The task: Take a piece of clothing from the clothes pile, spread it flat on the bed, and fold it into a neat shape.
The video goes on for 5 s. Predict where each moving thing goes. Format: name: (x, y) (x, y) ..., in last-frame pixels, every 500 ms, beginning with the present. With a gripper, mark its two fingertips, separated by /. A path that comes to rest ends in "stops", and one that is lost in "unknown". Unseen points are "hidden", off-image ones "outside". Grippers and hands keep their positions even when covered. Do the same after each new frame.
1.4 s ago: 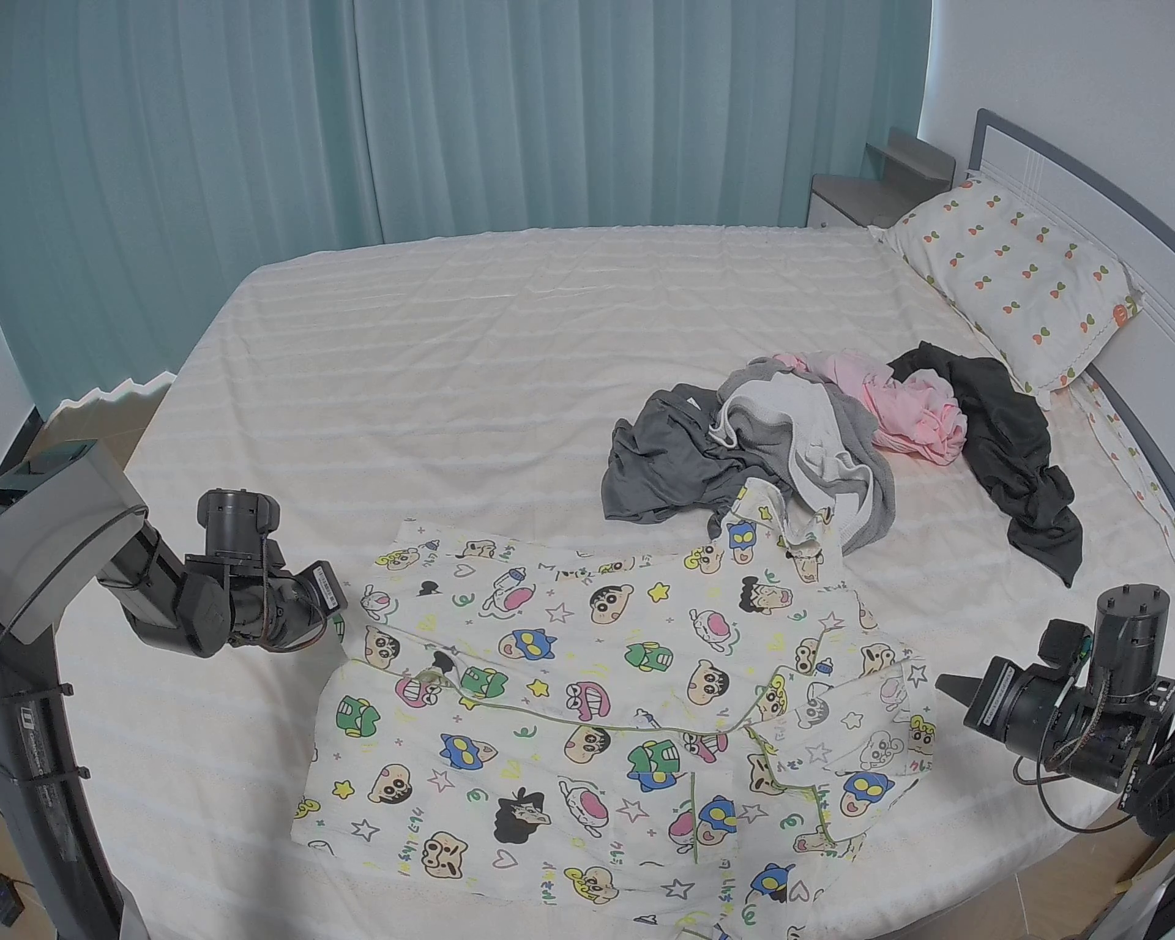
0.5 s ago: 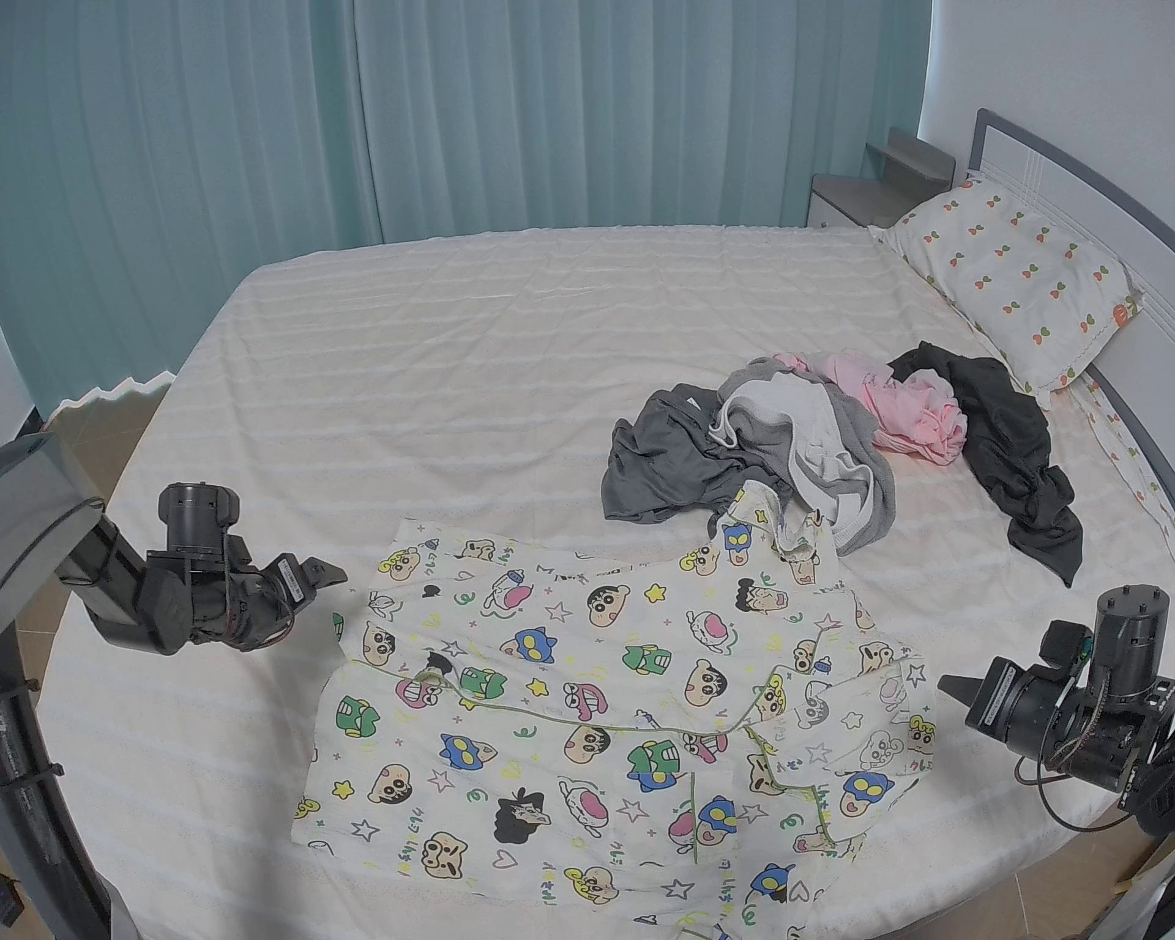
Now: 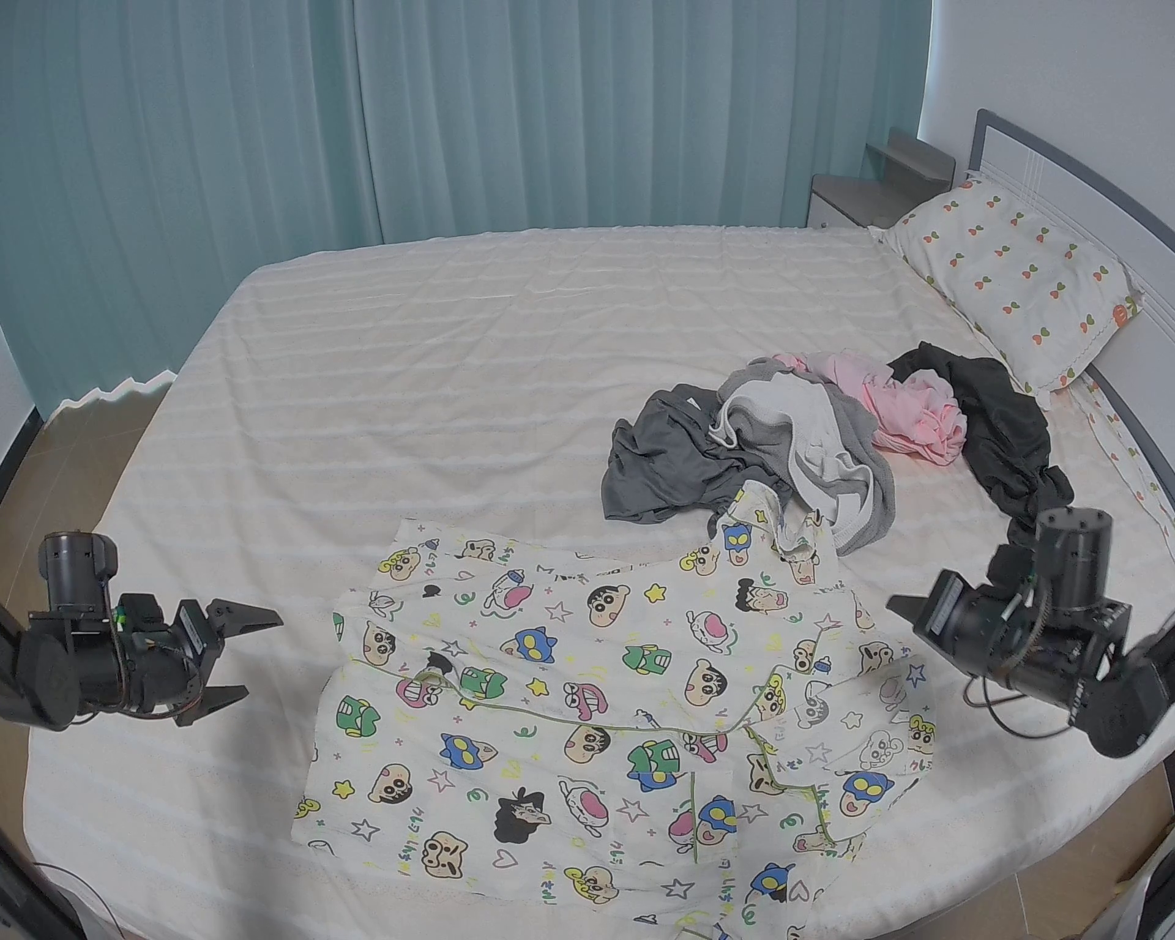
gray and white garment: (813, 442) (813, 442) (813, 442) (813, 442) (813, 442) (813, 442) (813, 442) (813, 442) (813, 441) (812, 412) (836, 435)
robot's left gripper: (246, 688)/(279, 621) (239, 734)/(258, 661) (240, 742)/(259, 669) (241, 743)/(259, 670) stops
robot's right gripper: (891, 603)/(893, 605) (778, 538)/(827, 585) (726, 510)/(775, 561) (730, 500)/(782, 550) (750, 440)/(804, 485) (769, 439)/(823, 482) (834, 475)/(886, 519) (859, 504)/(908, 549) (859, 488)/(863, 491) (931, 370)/(933, 373) (935, 406)/(967, 438)

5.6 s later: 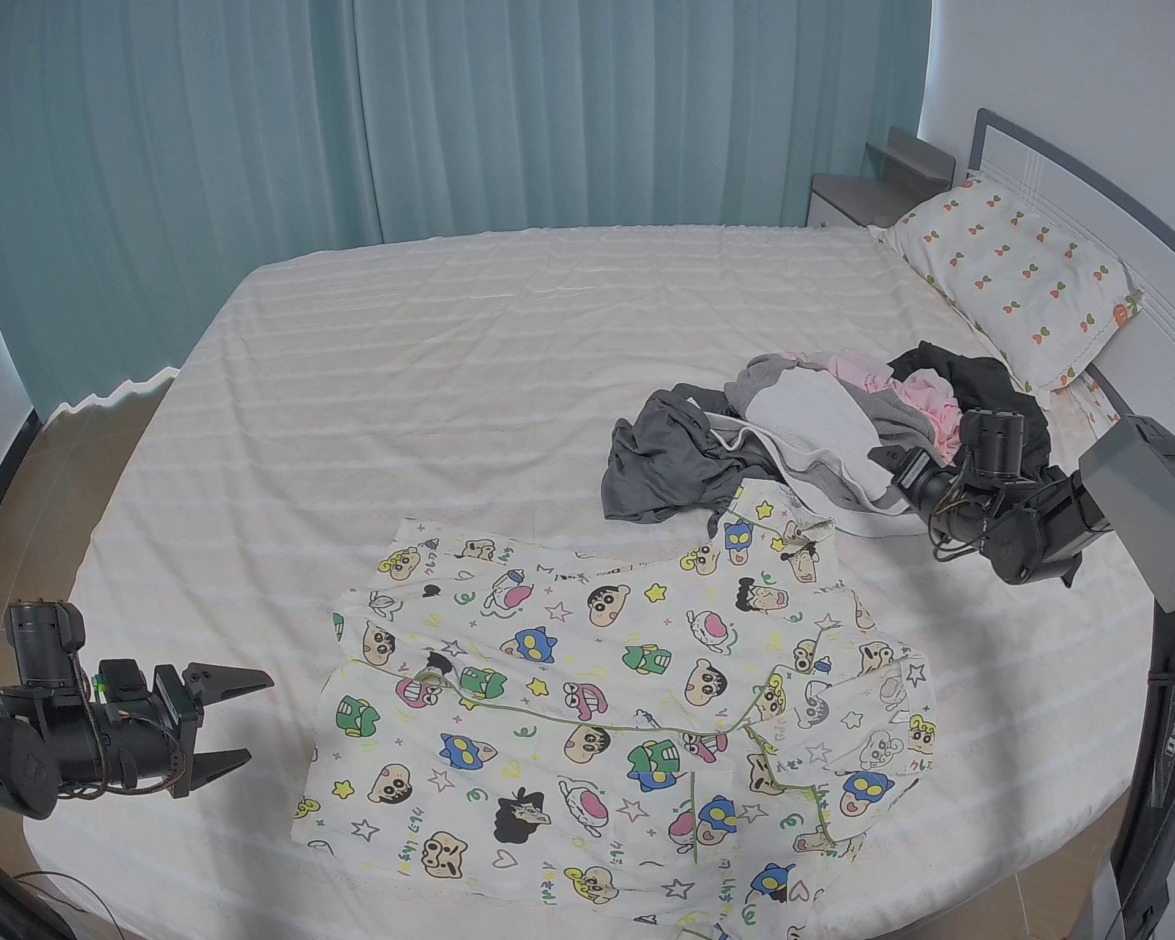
cartoon-print pajama shirt: (622, 722) (622, 722) (622, 722) (622, 722) (622, 717) (622, 713) (625, 686) (627, 653) (630, 624) stops
gray and white garment: (839, 444) (839, 444) (839, 444) (839, 444) (838, 442) (837, 439) (831, 422) (824, 402) (817, 384) stops
robot's left gripper: (247, 752)/(267, 681) (250, 755)/(270, 684) (251, 756)/(272, 685) (252, 757)/(272, 687) (252, 759)/(273, 688) (261, 767)/(283, 698) (273, 783)/(297, 716) (274, 784)/(313, 725) (312, 746)/(376, 698) (324, 727)/(387, 679) (352, 708)/(355, 706)
robot's right gripper: (869, 458)/(913, 507) (743, 491)/(798, 537) (734, 502)/(787, 545) (768, 448)/(815, 491) (778, 429)/(825, 473) (813, 516)/(866, 558) (861, 698)/(919, 714) (837, 798)/(899, 791) (833, 810)/(894, 797) (828, 818)/(889, 804) (803, 841)/(866, 820)

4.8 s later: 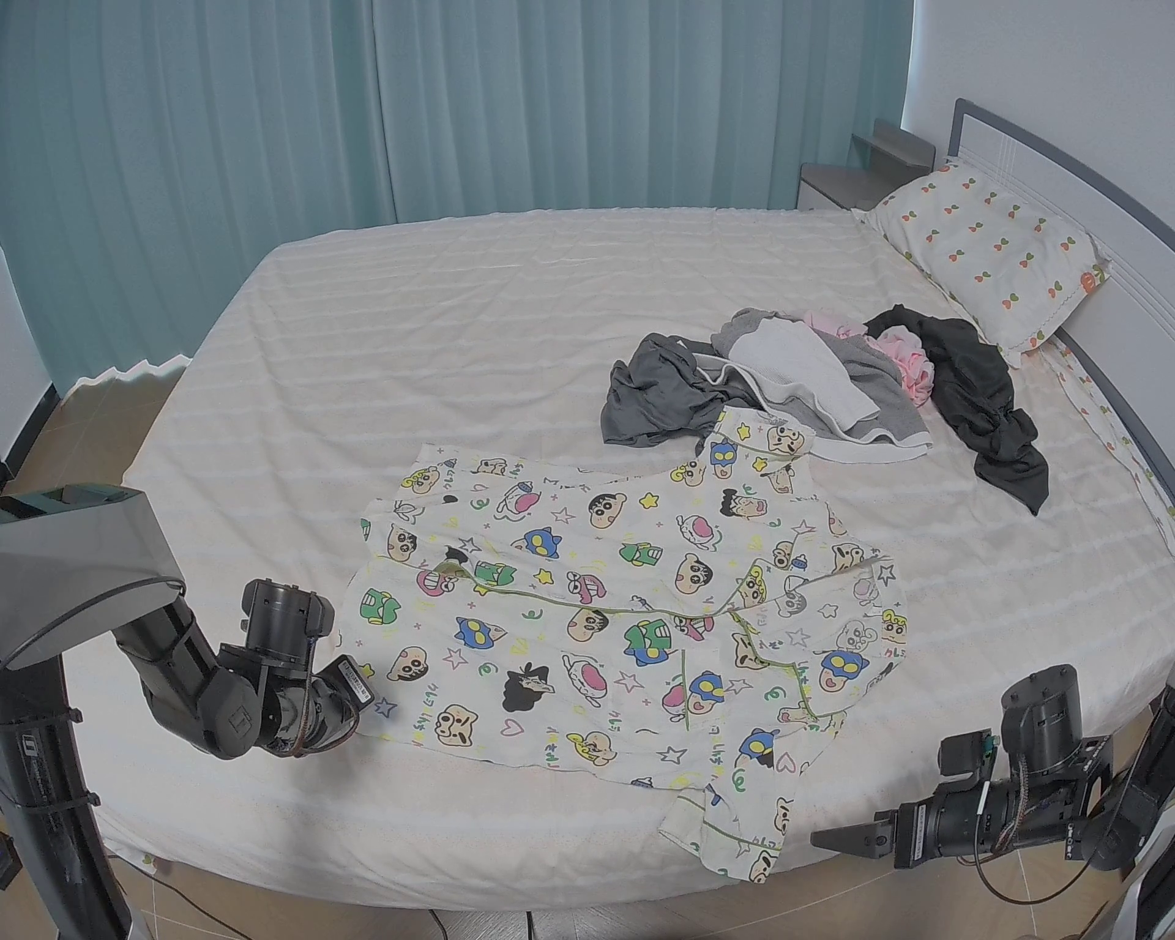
cartoon-print pajama shirt: (630, 624) (623, 624) (608, 625) (594, 624) (590, 624) (591, 624) (591, 624) (591, 624) (591, 625) (596, 630) (603, 644)
robot's left gripper: (344, 714)/(369, 695) (327, 699)/(330, 697) (286, 709)/(289, 707) (249, 680)/(252, 678) (251, 676)/(254, 674) (260, 688)/(262, 686) (261, 694)/(263, 692) (260, 697)/(263, 695) (262, 699)/(264, 696) (264, 709)/(267, 707) (272, 752)/(275, 751)
robot's right gripper: (815, 835)/(877, 817) (798, 846)/(862, 825) (795, 851)/(859, 830) (783, 839)/(847, 819) (710, 847)/(783, 822) (664, 859)/(748, 843) (660, 847)/(749, 834) (665, 852)/(755, 841) (674, 840)/(737, 834) (721, 847)/(726, 846) (760, 866)/(765, 865)

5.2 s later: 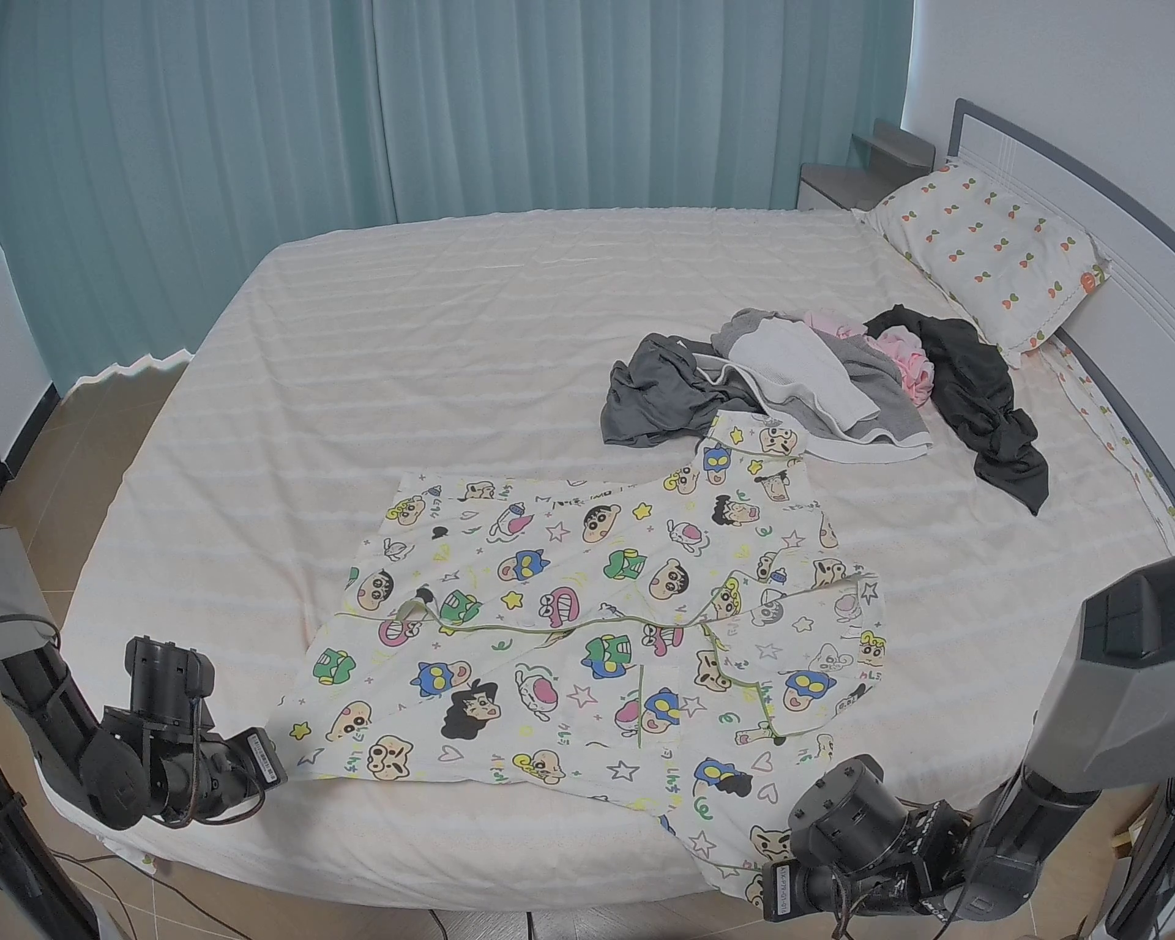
cartoon-print pajama shirt: (606, 655) (604, 681) (608, 703) (610, 696) (608, 669) (602, 647) stops
robot's left gripper: (268, 771)/(271, 770) (272, 825)/(275, 825) (280, 868)/(284, 868) (292, 821)/(296, 820) (304, 700)/(308, 699) (322, 655)/(325, 653) (334, 637)/(337, 634) (293, 663)/(346, 603) (285, 710)/(323, 637) (290, 749)/(295, 662) (288, 766)/(291, 680)
robot's right gripper: (772, 875)/(777, 873) (802, 898)/(807, 897) (824, 923)/(828, 921) (825, 897)/(830, 895) (836, 772)/(840, 772) (832, 690)/(836, 691) (816, 644)/(820, 646) (794, 619)/(862, 654) (792, 621)/(849, 678) (763, 660)/(817, 718) (761, 677)/(793, 709)

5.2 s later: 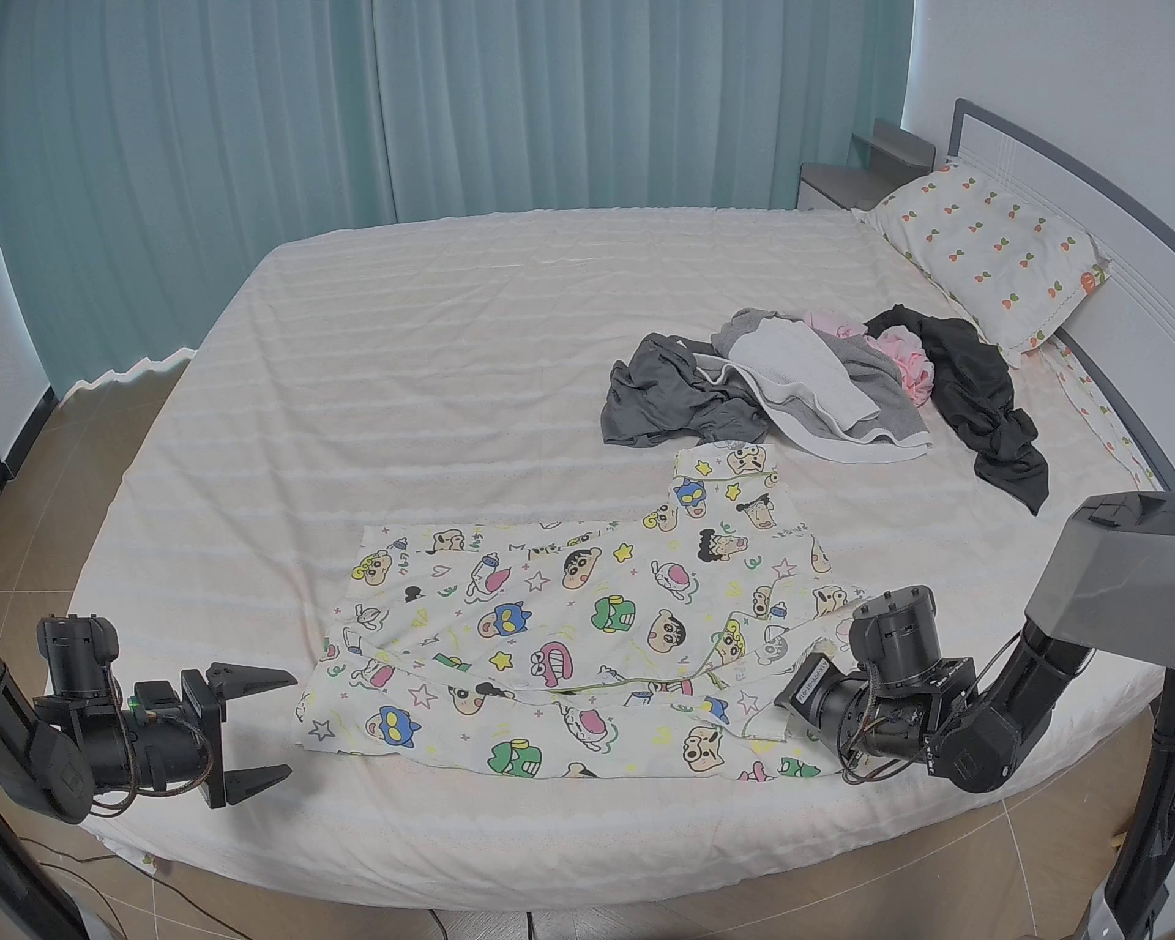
robot's right gripper: (779, 699)/(782, 702) (781, 666)/(783, 669) (780, 610)/(782, 613) (776, 586)/(779, 589) (778, 613)/(781, 615) (780, 690)/(784, 692) (731, 719)/(813, 764) (773, 687)/(850, 724) (826, 682)/(883, 705) (812, 661)/(862, 683) (839, 683)/(842, 684)

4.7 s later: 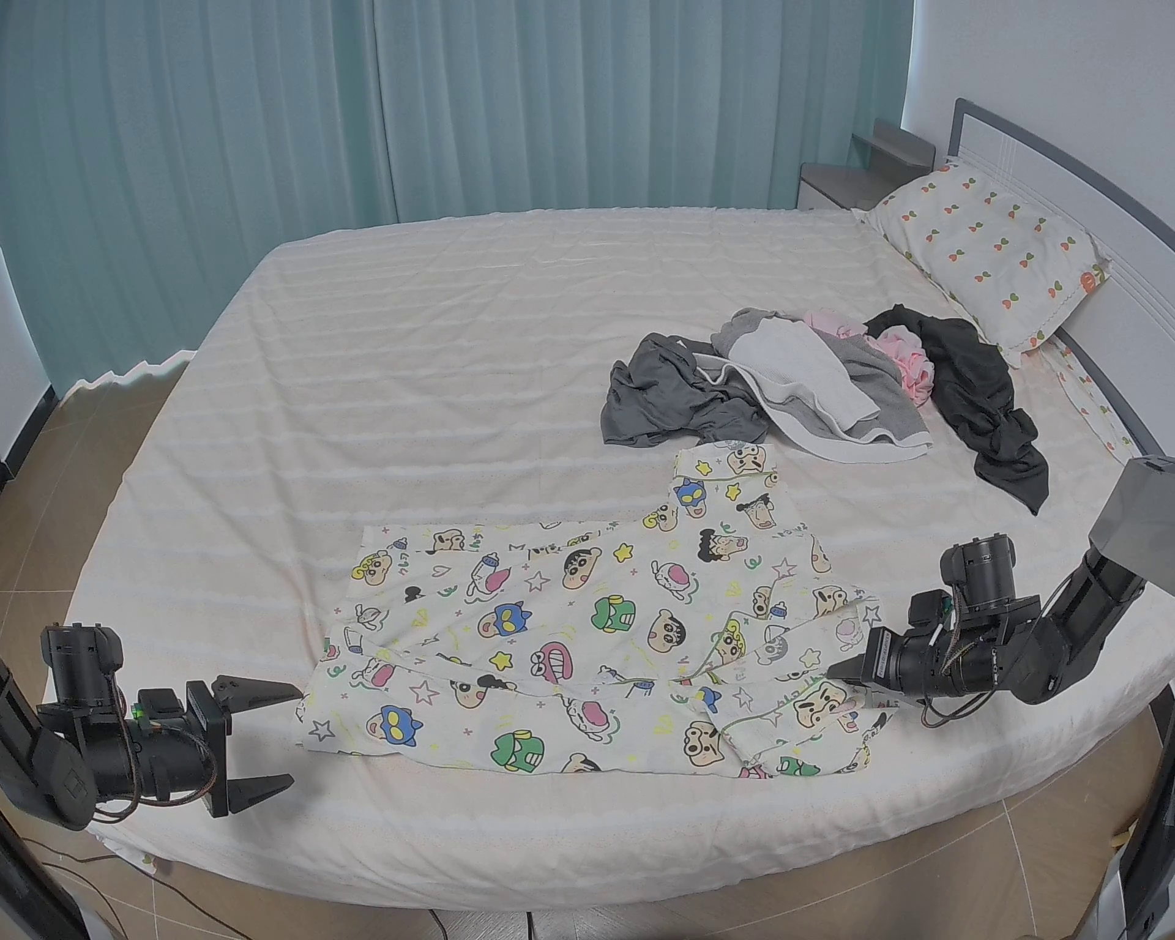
robot's right gripper: (829, 672)/(842, 678) (840, 685)/(842, 686) (842, 719)/(845, 720) (834, 739)/(884, 757) (808, 690)/(874, 710) (650, 663)/(735, 687) (583, 703)/(678, 715) (591, 692)/(685, 698) (584, 648)/(676, 661) (619, 665)/(711, 691) (722, 744)/(805, 773)

